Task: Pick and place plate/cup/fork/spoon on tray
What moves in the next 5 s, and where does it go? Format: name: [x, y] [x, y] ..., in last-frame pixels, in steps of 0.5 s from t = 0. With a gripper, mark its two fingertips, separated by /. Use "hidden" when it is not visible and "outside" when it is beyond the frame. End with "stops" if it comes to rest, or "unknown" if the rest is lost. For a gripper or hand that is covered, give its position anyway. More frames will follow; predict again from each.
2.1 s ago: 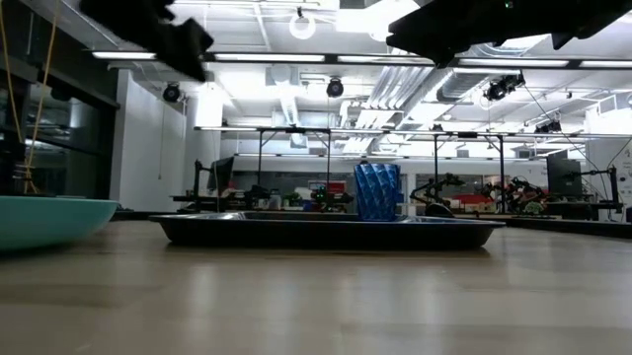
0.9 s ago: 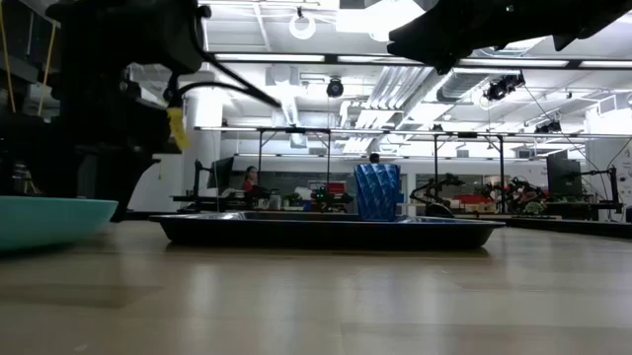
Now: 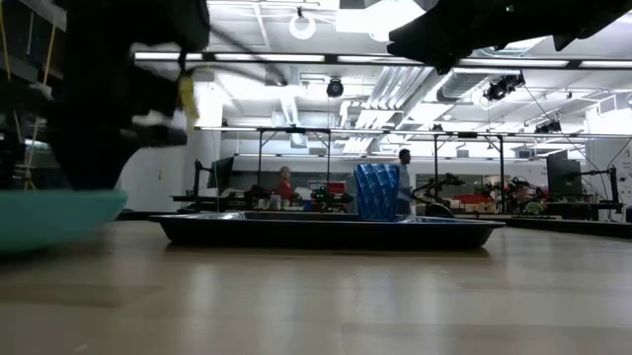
teal plate: [30, 220] [145, 95] [275, 129] [301, 183] [313, 201] [309, 215] stops
robot's left gripper: [100, 208]/[97, 209] [201, 49]/[201, 49] [250, 102]/[250, 102] [267, 172]/[267, 172] [265, 185]/[267, 185] [260, 183]/[266, 183] [276, 88]/[286, 80] [248, 52]/[248, 51] [203, 59]/[203, 59] [175, 50]/[175, 50] [162, 70]/[162, 70]
robot's right gripper: [389, 38]/[387, 50] [389, 40]/[387, 52] [389, 41]/[387, 52] [389, 43]/[387, 53] [389, 43]/[387, 53] [389, 43]/[387, 53] [391, 50]/[389, 61] [390, 47]/[388, 57] [390, 48]/[389, 59] [400, 44]/[398, 57] [431, 35]/[426, 49]

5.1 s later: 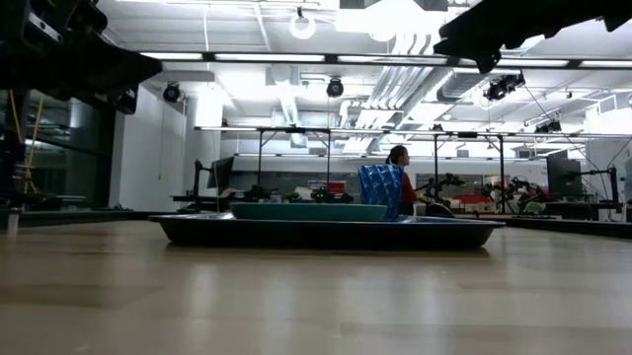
robot's right gripper: [438, 36]/[432, 50] [473, 40]/[472, 41] [502, 58]/[502, 58] [502, 80]/[502, 80] [501, 90]/[501, 90] stops

